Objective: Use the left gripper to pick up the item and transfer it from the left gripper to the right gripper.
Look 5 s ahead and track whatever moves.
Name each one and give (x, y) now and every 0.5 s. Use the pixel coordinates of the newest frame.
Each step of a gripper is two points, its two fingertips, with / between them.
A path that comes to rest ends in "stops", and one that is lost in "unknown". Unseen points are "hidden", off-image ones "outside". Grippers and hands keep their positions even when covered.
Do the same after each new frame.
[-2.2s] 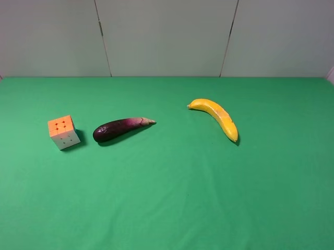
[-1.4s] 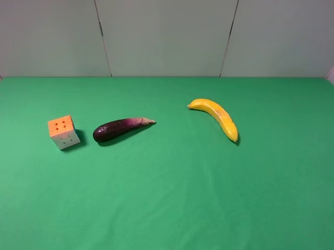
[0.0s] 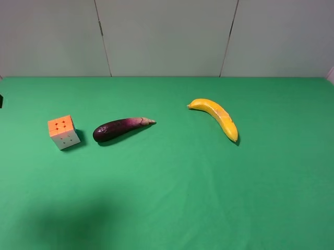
Rubik's cube: (64, 132) (64, 132) (64, 132) (64, 132) (64, 132) (64, 132) (64, 132) (63, 132) (54, 122) (33, 97) (66, 79)
left gripper: (2, 107)/(0, 128) (31, 112)/(2, 132) (53, 119)/(5, 137) (67, 117)/(20, 134) (76, 120)/(32, 135) (84, 128)/(43, 142) (82, 133)/(51, 144) (79, 133)/(55, 142) (70, 122)/(43, 132) (55, 96)/(21, 106) (88, 71)/(52, 91)

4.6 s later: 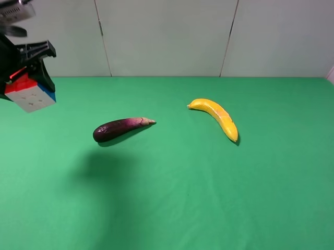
Rubik's cube: (30, 91) (75, 76) (108, 84) (151, 81) (179, 70) (183, 65) (184, 65) (184, 64) (185, 57) (186, 45) (187, 45)
left gripper: (53, 90)/(18, 101) (97, 66)/(61, 88) (131, 76)/(89, 96) (173, 68)/(134, 97) (199, 51)/(165, 92) (202, 43)/(169, 89) (203, 41)/(169, 90) (204, 40)/(169, 89) (204, 32)/(170, 84) (205, 20)/(172, 76) (206, 18)/(172, 76)
right gripper: outside outside outside (319, 129)/(333, 104) (293, 115)/(318, 90) (240, 99)/(273, 73) (188, 86)/(222, 58) (169, 77)/(204, 46) (156, 73)/(193, 41) (152, 74)/(190, 42) (154, 73)/(189, 43)

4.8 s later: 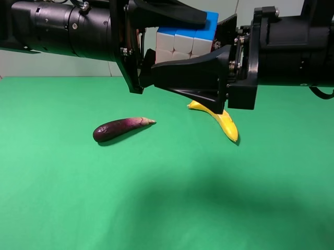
Rubik's cube: (186, 44) (188, 47) (189, 49) (189, 46) (191, 45) (193, 45) (194, 45) (195, 45) (197, 45) (205, 50) (216, 58)
left gripper: (206, 19)/(172, 75) (207, 17)/(173, 77) (208, 11)/(176, 80) (195, 1)/(172, 81) (144, 4)/(128, 71) (115, 5)/(104, 65) outside outside outside outside outside
right gripper: (152, 74)/(190, 42) (157, 71)/(189, 44) (160, 68)/(187, 46) (160, 68)/(187, 46) (163, 67)/(190, 45) (165, 66)/(191, 45) (166, 66)/(192, 45) (167, 65)/(193, 45) (169, 65)/(195, 46) (178, 68)/(205, 50) (192, 73)/(219, 56)

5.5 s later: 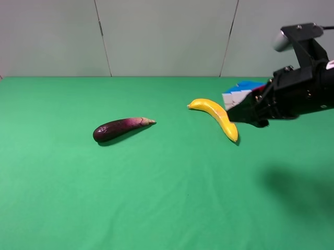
Rubik's cube: (245, 101) (257, 120) (268, 139) (268, 149) (265, 152) stops
right gripper: (229, 115)/(249, 98) (243, 133)/(265, 119) (256, 152)/(280, 139) (258, 162)/(283, 150) (253, 164)/(282, 153) (255, 156)/(292, 145) (270, 131)/(314, 120) (287, 106)/(333, 97) outside outside outside

